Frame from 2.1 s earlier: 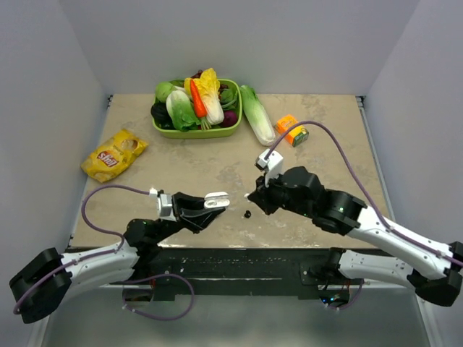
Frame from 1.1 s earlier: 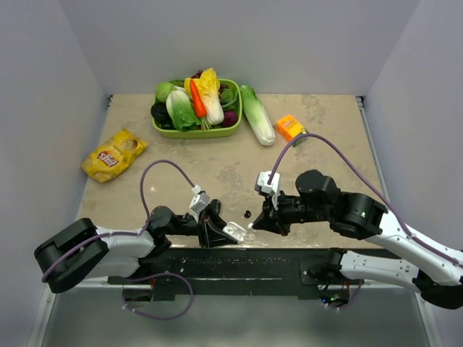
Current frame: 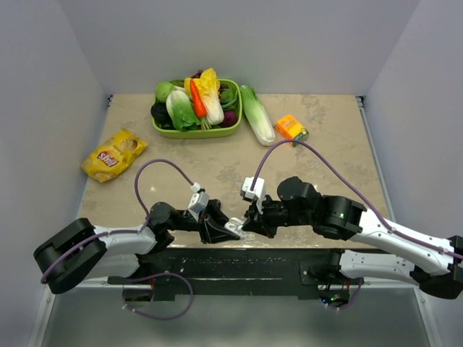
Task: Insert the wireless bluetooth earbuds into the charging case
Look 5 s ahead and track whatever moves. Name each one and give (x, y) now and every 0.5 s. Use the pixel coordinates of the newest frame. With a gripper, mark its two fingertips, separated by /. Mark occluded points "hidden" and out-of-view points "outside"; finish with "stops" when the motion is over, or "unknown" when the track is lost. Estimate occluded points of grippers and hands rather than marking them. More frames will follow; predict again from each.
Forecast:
white charging case: (236, 227) (235, 226) (236, 226) (237, 226) (237, 225) (237, 222) (238, 200) (234, 184) (231, 172) stops
robot's left gripper: (241, 230)/(239, 237) (241, 228)/(239, 236) (241, 228)/(239, 236) (241, 227)/(240, 234) (242, 228)/(241, 236) (243, 226)/(241, 233) (243, 196)/(245, 203) (236, 172)/(240, 172) (230, 174)/(237, 174) (204, 169)/(218, 166) (194, 180)/(218, 175)
robot's right gripper: (243, 226)/(243, 226) (242, 228)/(242, 227) (241, 228)/(241, 228) (246, 215)/(250, 207) (241, 206)/(242, 205) (237, 219)/(238, 217) (263, 195)/(274, 189) (258, 201)/(270, 195) (257, 201)/(270, 196) (257, 201)/(269, 195) (241, 191)/(254, 185)

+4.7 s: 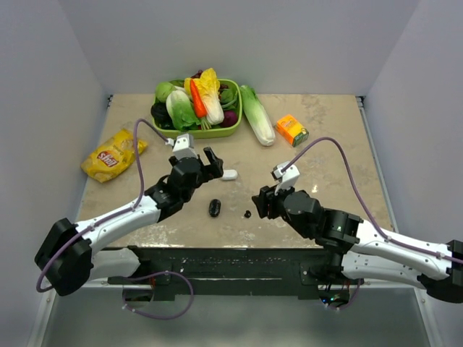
black charging case: (215, 207) (215, 207) (215, 207) (215, 207) (215, 207) (215, 207) (215, 207) (218, 207) (222, 207) (224, 206) hidden
robot's left gripper: (197, 166)/(220, 161) (201, 184)/(225, 180) (204, 188)/(227, 184) (209, 188)/(232, 186) (206, 195)/(229, 196) (204, 193)/(210, 193) (197, 206)/(197, 206) (210, 210)/(210, 210) (217, 213)/(217, 213) (209, 204)/(223, 206) (210, 194)/(233, 204)
robot's right gripper: (252, 197)/(265, 191) (238, 190)/(253, 183) (253, 179)/(270, 173) (258, 183)/(280, 177) (255, 190)/(277, 184) (254, 198)/(273, 191) (252, 202)/(269, 195) stops

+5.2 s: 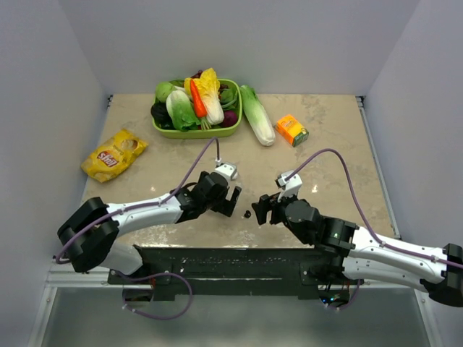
black charging case: hidden hidden hidden hidden hidden hidden (219, 203) (227, 209) stops
robot's left gripper: (211, 194)/(233, 205) (212, 200)/(233, 211) (214, 200)/(234, 211) (214, 201)/(233, 211) (213, 202)/(231, 212) (215, 203)/(230, 212) (215, 195)/(230, 207) (225, 199)/(235, 218) (226, 197)/(237, 218) stops
robot's right gripper: (253, 204)/(272, 196) (252, 205)/(271, 197) (253, 206)/(272, 197) (254, 206)/(273, 197) (254, 206)/(273, 197) (254, 205)/(274, 197) (250, 187)/(272, 180) (227, 201)/(247, 190) (222, 205)/(239, 193) (227, 202)/(244, 191) (233, 199)/(250, 189)

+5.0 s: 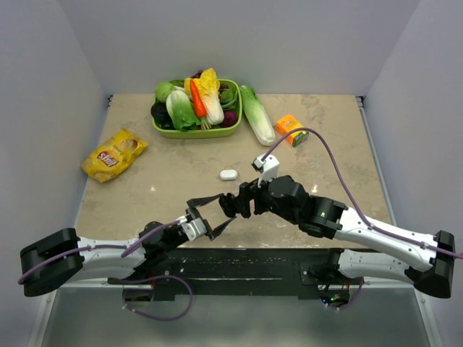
black charging case: (228, 205) (228, 202) (229, 204) (229, 205) (230, 204) (231, 204) (238, 193) (244, 184) hidden hidden hidden
robot's left gripper: (225, 195)/(236, 215) (223, 193)/(235, 213) (224, 194)/(236, 214) (224, 195)/(236, 215) (225, 195)/(237, 215) (225, 194)/(238, 214) (215, 185)/(235, 207) (230, 193)/(244, 218) (238, 190)/(246, 213) (243, 199)/(248, 216) (245, 201)/(248, 213)
robot's right gripper: (234, 199)/(251, 189) (236, 197)/(251, 188) (232, 193)/(242, 187) (228, 197)/(236, 192) (233, 197)/(234, 197) (235, 196)/(236, 195) (239, 195)/(240, 195) (245, 174)/(245, 173) (242, 191)/(242, 190) stops

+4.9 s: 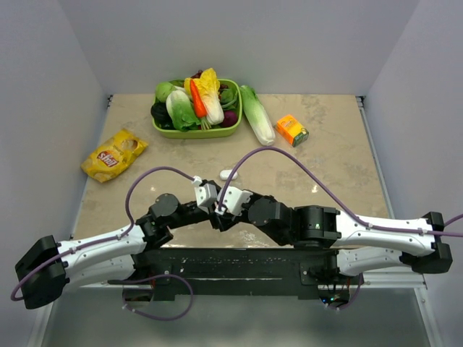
black charging case: hidden hidden (234, 206) (224, 205) (218, 203) (218, 203) (219, 203) (221, 204) stops
robot's left gripper: (244, 199)/(249, 215) (246, 204)/(248, 212) (232, 206)/(234, 213) (225, 206)/(228, 214) (219, 202)/(222, 210) (221, 202)/(223, 210) (223, 203)/(226, 210) stops
robot's right gripper: (242, 194)/(242, 193) (242, 195)/(242, 194) (265, 167)/(283, 157) (263, 211)/(271, 208) (261, 206)/(269, 204) (265, 201)/(275, 200) (266, 205)/(275, 204) (263, 205)/(272, 204) (261, 206)/(267, 205) (262, 205)/(262, 205) (261, 195)/(261, 195)

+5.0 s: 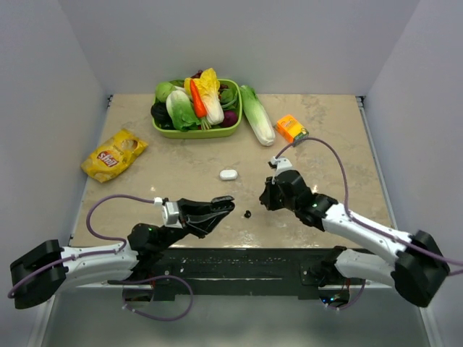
black charging case: (223, 204) (233, 218) (243, 226) (243, 226) (242, 227) (242, 227) (242, 224) (244, 222) (229, 219) (218, 212) (221, 210)
black earbud: (263, 201) (262, 206) (252, 216) hidden hidden hidden hidden hidden hidden hidden hidden
robot's left gripper: (225, 203)/(228, 210) (232, 213)/(233, 220) (245, 226)/(244, 234) (247, 228)/(245, 235) (246, 227)/(244, 235) (246, 228)/(244, 235) (246, 224)/(245, 232) (246, 221)/(245, 229) (232, 218)/(232, 226) (220, 210)/(221, 218) (224, 207)/(226, 214)
robot's right gripper: (261, 198)/(261, 198) (266, 196)/(266, 195) (253, 215)/(253, 215) (239, 227)/(239, 227) (237, 224)/(237, 224) (236, 224)/(236, 224) (235, 225)/(237, 219) (253, 208)/(259, 197) (246, 221)/(255, 214) (244, 212)/(252, 208) (242, 208)/(242, 208)

